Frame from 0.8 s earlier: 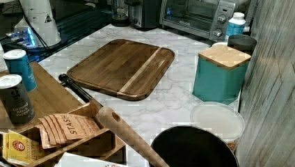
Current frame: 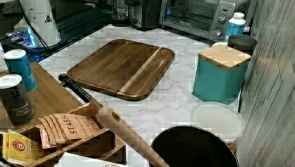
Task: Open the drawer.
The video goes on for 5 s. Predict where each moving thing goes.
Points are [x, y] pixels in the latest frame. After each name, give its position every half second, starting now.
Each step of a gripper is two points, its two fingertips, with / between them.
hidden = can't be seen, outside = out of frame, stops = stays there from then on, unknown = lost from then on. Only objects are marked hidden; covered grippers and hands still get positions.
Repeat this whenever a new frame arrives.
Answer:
black robot gripper: outside outside [94, 68]/[129, 64] [91, 73]/[127, 69] [85, 83]/[121, 77] [75, 94]/[111, 88] [75, 99]/[110, 94] [79, 102]/[113, 98] [84, 105]/[117, 103] [81, 105]/[111, 107] [80, 105]/[109, 109]

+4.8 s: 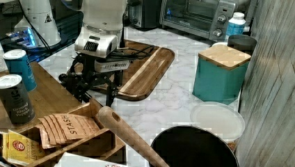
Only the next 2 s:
wooden drawer with black handle: [52, 125] [52, 125] [61, 121] [84, 111] [107, 101]
black robot gripper: [79, 105]/[108, 109] [82, 105]/[111, 108] [92, 101]/[121, 104] [111, 92]/[140, 95] [130, 83]/[159, 86]

